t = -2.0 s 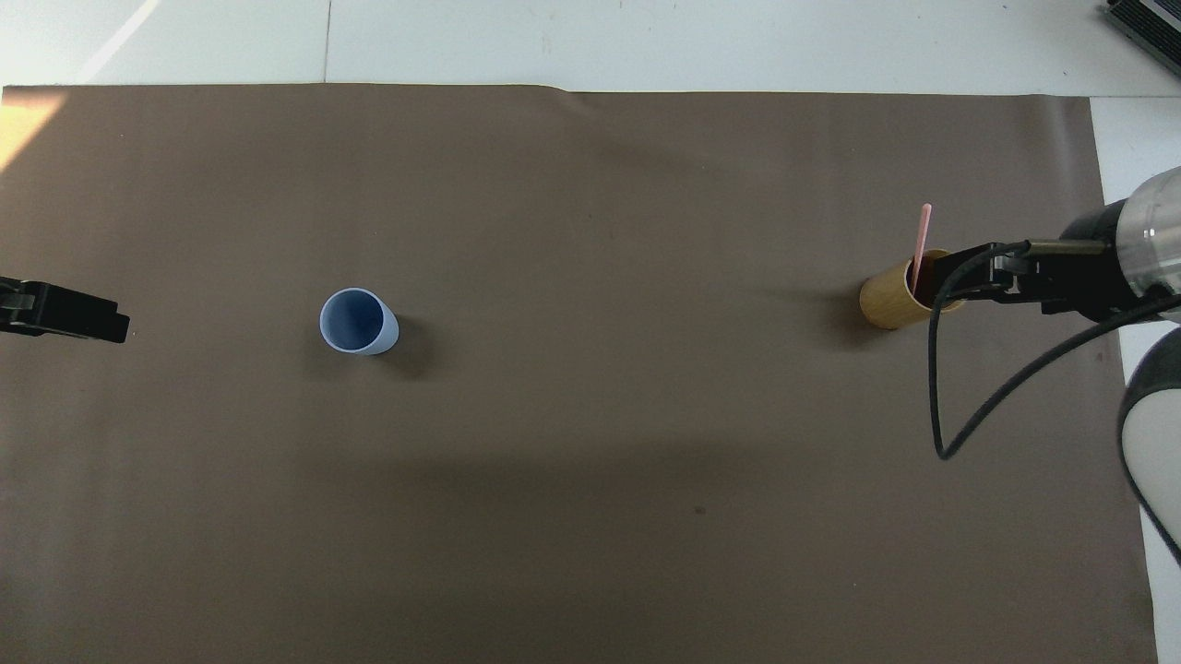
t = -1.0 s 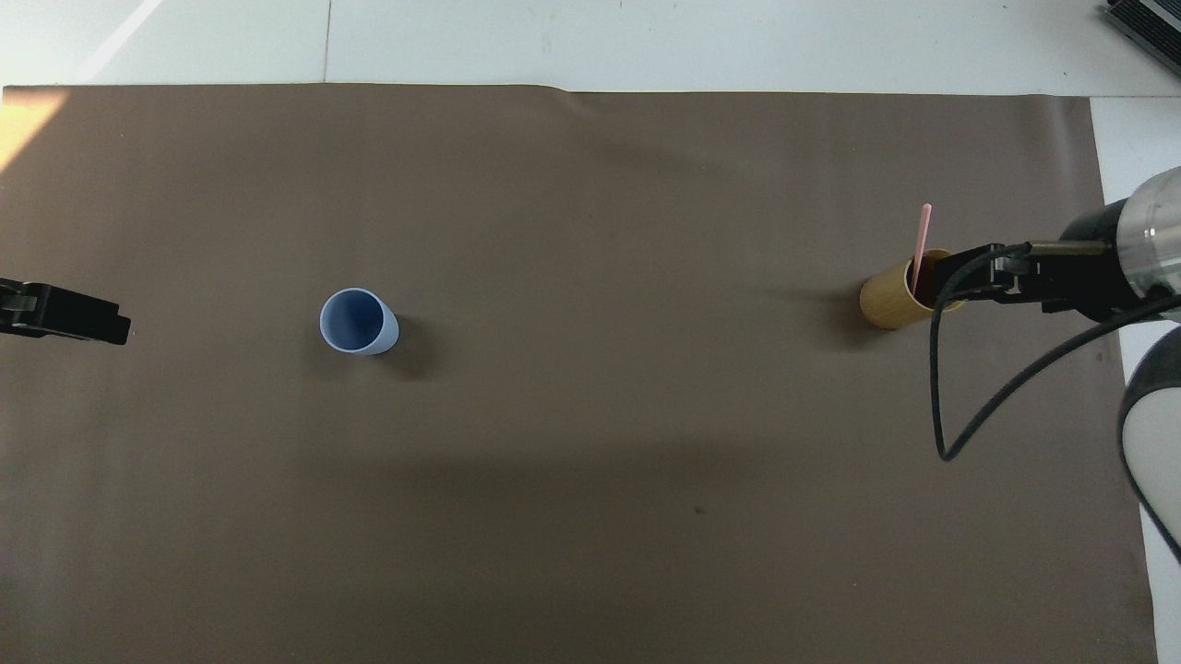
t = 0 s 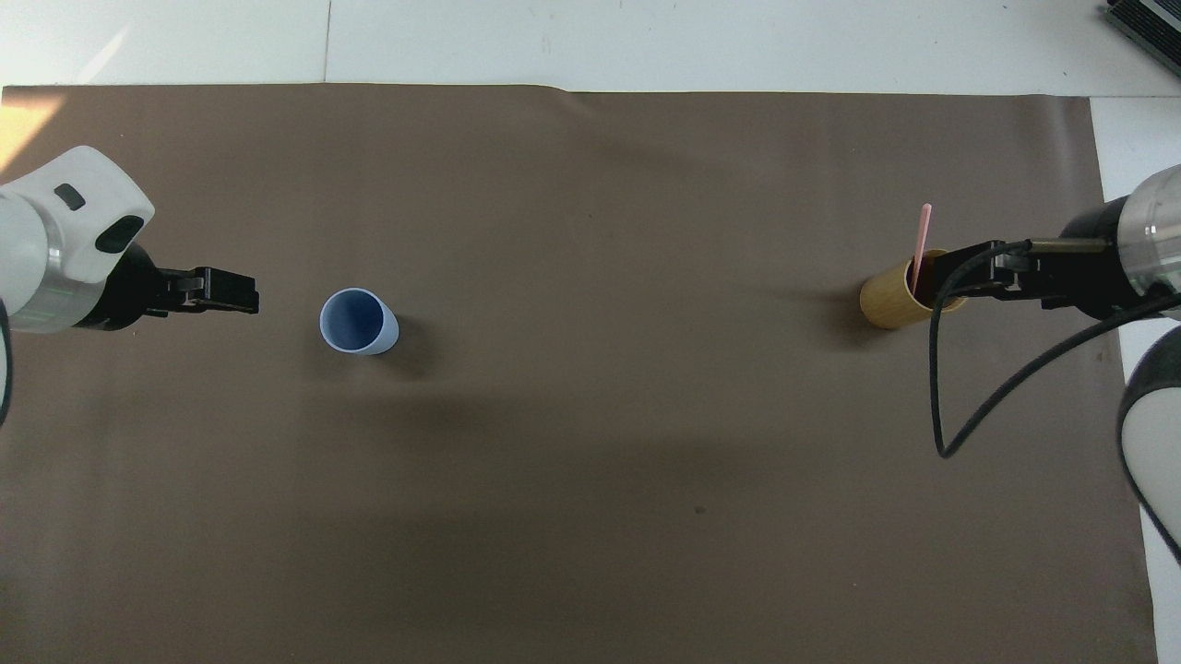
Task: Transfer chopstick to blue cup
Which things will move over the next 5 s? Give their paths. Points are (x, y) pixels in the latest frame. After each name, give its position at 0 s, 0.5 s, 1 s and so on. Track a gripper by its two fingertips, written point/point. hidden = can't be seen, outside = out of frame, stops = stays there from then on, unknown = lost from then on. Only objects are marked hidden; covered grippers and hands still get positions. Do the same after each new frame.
blue cup: (360, 321) (360, 321) (360, 321) (362, 310) (381, 291) (524, 323) (616, 345) (622, 354) stops
robot's left gripper: (248, 299)/(162, 303) (333, 306)/(260, 313) (353, 314)/(295, 319) (330, 314)/(327, 314) (337, 280)/(333, 280) (505, 327)/(502, 327) (585, 338)/(582, 338) (590, 347)/(586, 346) (604, 356)/(575, 355) (595, 309)/(518, 316) (425, 265)/(334, 275)
robot's right gripper: (1044, 294)/(940, 287) (1043, 292)/(940, 285) (1039, 278)/(937, 270) (1038, 274)/(936, 266) (1040, 274)/(939, 265) (1054, 273)/(952, 262) (1052, 257)/(953, 246) (1038, 232)/(943, 224) (1006, 210)/(917, 210) (973, 214)/(890, 220) (963, 214)/(885, 226)

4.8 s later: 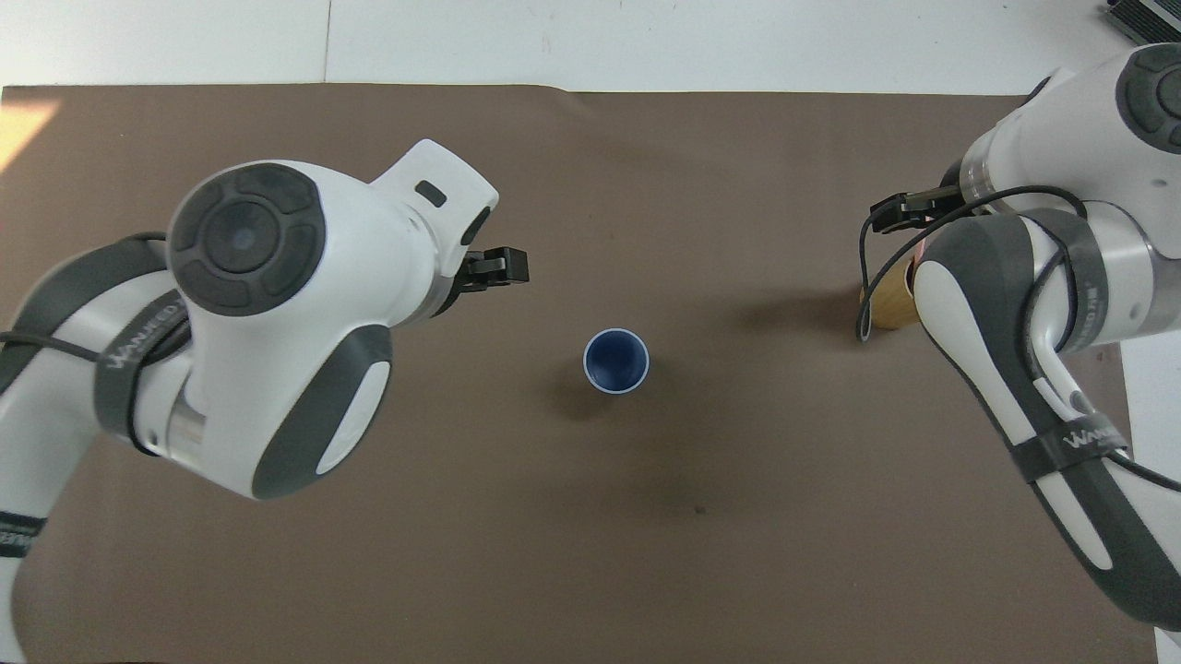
pink chopstick: (919, 258) (919, 258) (918, 258) (930, 250) (960, 244) (984, 240) (951, 234) (802, 263) (645, 318) hidden hidden
robot's left gripper: (496, 271)/(410, 282) (318, 275)/(223, 277) (153, 321)/(51, 312) (114, 335)/(4, 321) stops
robot's right gripper: (968, 212)/(887, 223) (943, 216)/(898, 223) (931, 210)/(911, 213) (938, 203)/(929, 204) (997, 178)/(987, 179) (1029, 175)/(1018, 176) (1016, 171)/(1005, 173) (843, 191)/(832, 192) (660, 256)/(649, 257) (620, 292)/(610, 293) (620, 307)/(611, 309)

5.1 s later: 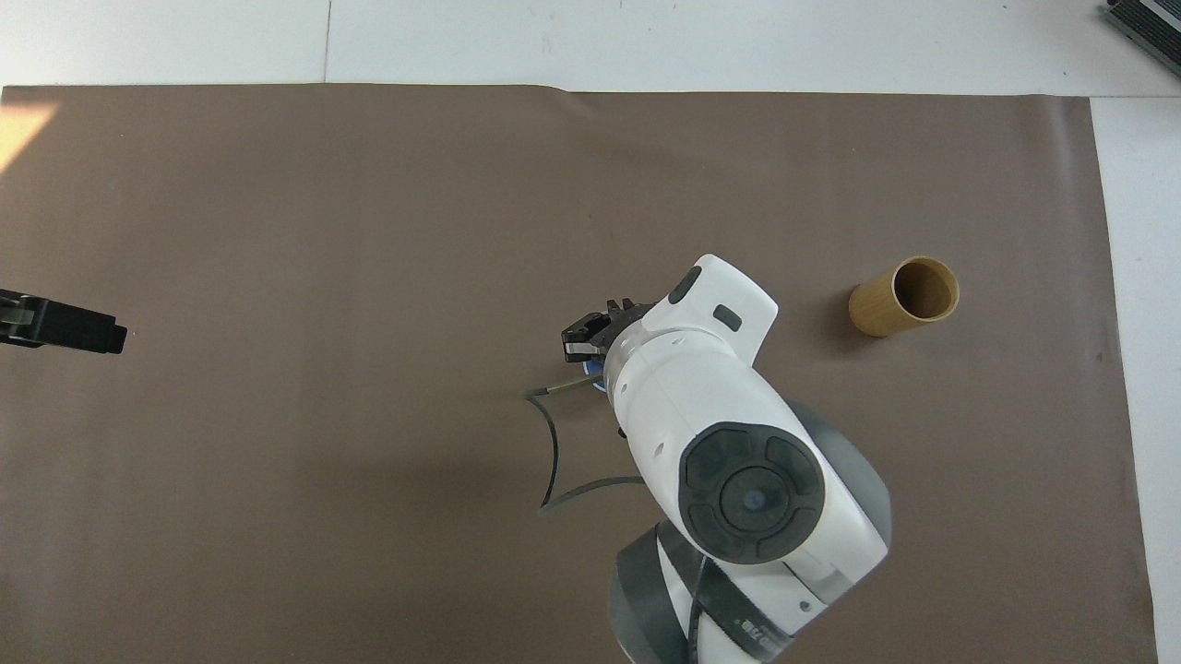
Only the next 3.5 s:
robot's right gripper: (625, 306)/(614, 308) (662, 295)/(610, 302) (750, 277)/(665, 272) (863, 305)/(773, 290) (964, 316)/(867, 306) (1023, 296)/(918, 285) (1045, 294)/(943, 283) (1051, 293)/(949, 281)

